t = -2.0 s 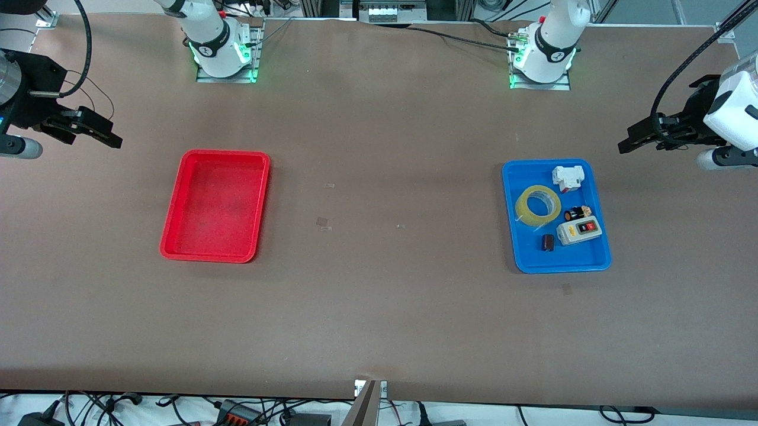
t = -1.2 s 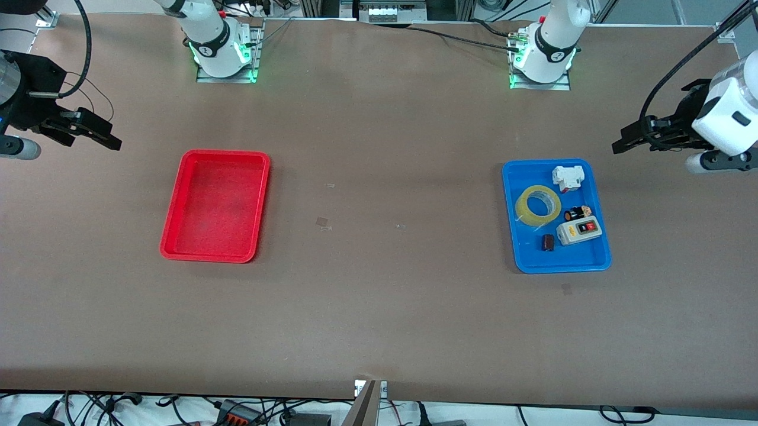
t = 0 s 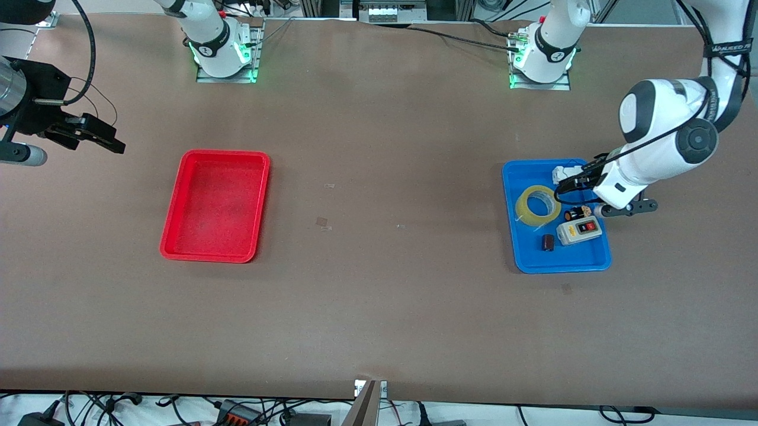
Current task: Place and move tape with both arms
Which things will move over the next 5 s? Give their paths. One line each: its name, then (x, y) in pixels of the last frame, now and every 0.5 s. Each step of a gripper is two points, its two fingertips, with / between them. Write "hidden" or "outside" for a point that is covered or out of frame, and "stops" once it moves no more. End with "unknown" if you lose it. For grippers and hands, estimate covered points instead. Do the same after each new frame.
yellow tape roll: (538, 206) (538, 206) (538, 206) (537, 203) (537, 200) (541, 198) (533, 193) (463, 174) (396, 161) (374, 169) (366, 176)
robot's left gripper: (562, 190)/(595, 186) (551, 193)/(582, 189) (539, 194)/(569, 192) (538, 195)/(565, 193) (544, 195)/(557, 194) (548, 195)/(555, 195) (555, 192)/(563, 192) (480, 170)/(488, 170) (407, 160)/(414, 160) (386, 167)/(393, 166) (378, 172)/(385, 171)

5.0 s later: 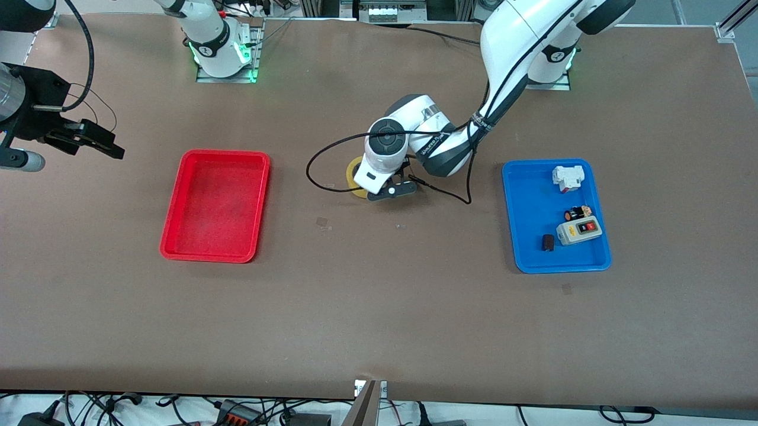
yellow tape roll: (366, 176) (367, 182) (367, 182) (367, 182) (367, 182) (367, 182) (367, 182) (367, 182) (360, 186) (340, 196) (297, 206)
robot's left gripper: (378, 172)/(385, 171) (371, 177)/(389, 172) (404, 195)/(436, 183) (496, 196)/(533, 183) (584, 198)/(625, 185) (626, 185)/(667, 173) (626, 178)/(667, 169) (628, 167)/(670, 160) (617, 159)/(661, 154) (621, 151)/(666, 147) (620, 151)/(665, 146)
robot's right gripper: (70, 147)/(114, 152) (71, 147)/(115, 153) (97, 151)/(141, 152) (185, 163)/(228, 162) (268, 169)/(307, 170) (322, 175)/(356, 176) (336, 181)/(367, 181) (337, 180)/(366, 180) (348, 183)/(354, 183) (329, 190)/(335, 191) (277, 202)/(284, 203)

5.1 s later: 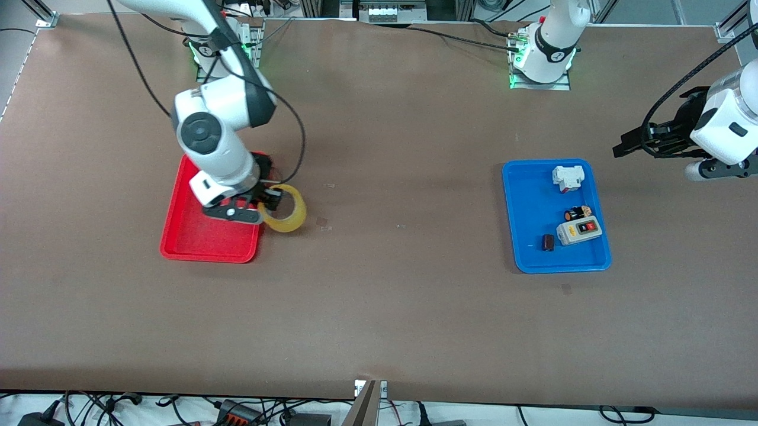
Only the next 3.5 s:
yellow tape roll: (282, 208) (232, 204) (213, 204) stops
robot's right gripper: (258, 205)/(265, 206) (208, 202)/(214, 202) (191, 205)/(197, 205) (192, 207)/(206, 207) (157, 207)/(191, 206) (92, 180)/(133, 182) (37, 142)/(86, 145) (14, 104)/(65, 108)

